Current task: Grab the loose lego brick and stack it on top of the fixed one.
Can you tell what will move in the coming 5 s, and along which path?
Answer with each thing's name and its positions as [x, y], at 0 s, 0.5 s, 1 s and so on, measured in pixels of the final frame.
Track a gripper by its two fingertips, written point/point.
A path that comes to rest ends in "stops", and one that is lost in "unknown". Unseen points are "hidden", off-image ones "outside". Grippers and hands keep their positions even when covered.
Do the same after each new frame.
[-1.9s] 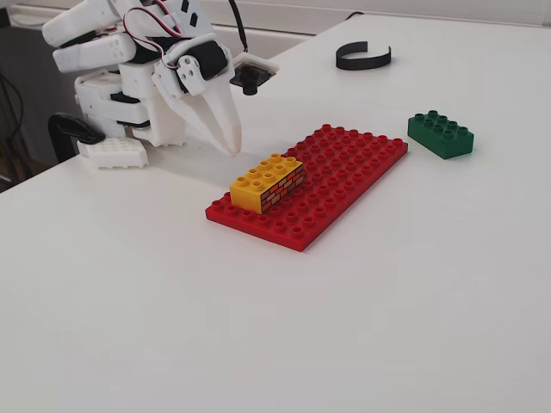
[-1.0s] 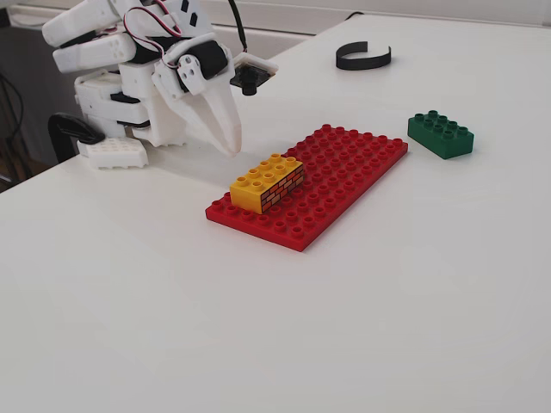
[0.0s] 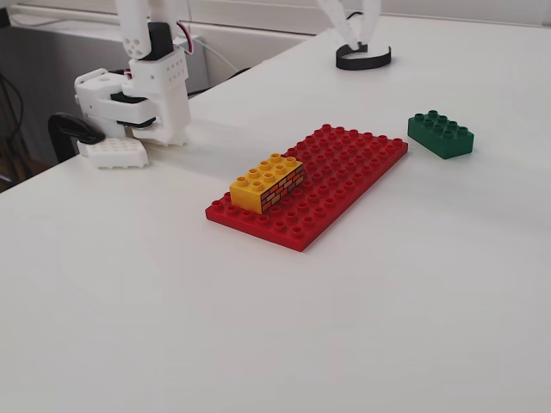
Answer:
green lego brick: [440, 134] [440, 134] [440, 134] [440, 134] [431, 137] [441, 105] [423, 67] [315, 81] [265, 115] [247, 143] [252, 156]
white robot gripper: [355, 48]/[364, 43] [412, 113]/[430, 110] [415, 102]/[459, 89] [405, 132]/[456, 120] [400, 137]/[444, 125] [413, 110]/[454, 93] [397, 73]/[443, 60] [304, 73]/[352, 87] [259, 103]/[301, 123] [243, 130]/[283, 151] [246, 142]/[287, 163]

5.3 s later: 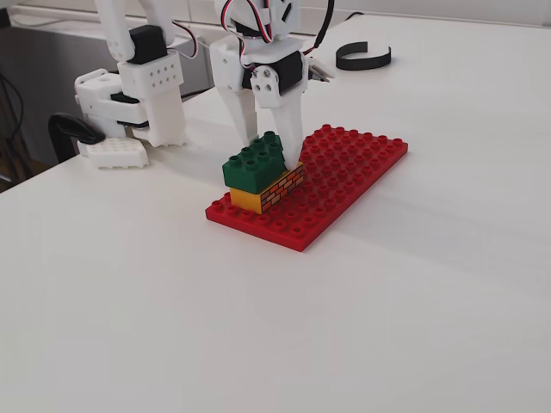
green lego brick: [257, 162] [271, 154] [267, 156] [263, 158] stops
white robot gripper: [251, 148]/[292, 169] [263, 141]/[304, 163] [259, 143]/[300, 165] [256, 145]/[296, 167] [256, 135]/[309, 151] [256, 125]/[322, 134] outside outside outside [246, 150]/[268, 139] [243, 150]/[249, 146]

